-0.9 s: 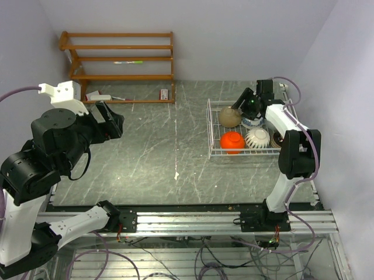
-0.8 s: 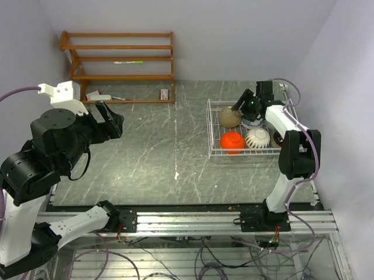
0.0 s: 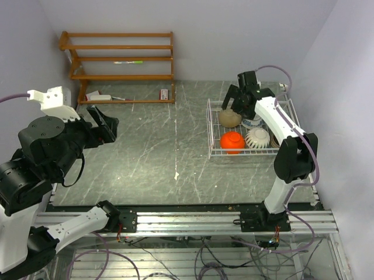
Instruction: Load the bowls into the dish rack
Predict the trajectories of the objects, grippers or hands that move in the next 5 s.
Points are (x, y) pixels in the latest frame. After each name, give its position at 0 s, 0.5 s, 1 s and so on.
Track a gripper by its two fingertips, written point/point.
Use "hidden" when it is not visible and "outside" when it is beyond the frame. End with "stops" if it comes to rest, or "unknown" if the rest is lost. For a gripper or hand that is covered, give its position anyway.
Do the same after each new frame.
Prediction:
tan bowl: (230, 117) (230, 117) (230, 117) (229, 116) (228, 115) (228, 115) (226, 111) (223, 113) (223, 114) (225, 116) (226, 116)
robot's right gripper: (224, 109)/(242, 116) (227, 114)/(241, 127) (227, 112)/(239, 124) (227, 112)/(238, 124) (229, 111)/(236, 119) (229, 111)/(236, 120) (228, 108)/(234, 117) (227, 108)/(231, 117) (226, 111)/(231, 120) (226, 104)/(235, 117) (228, 108)/(240, 121)

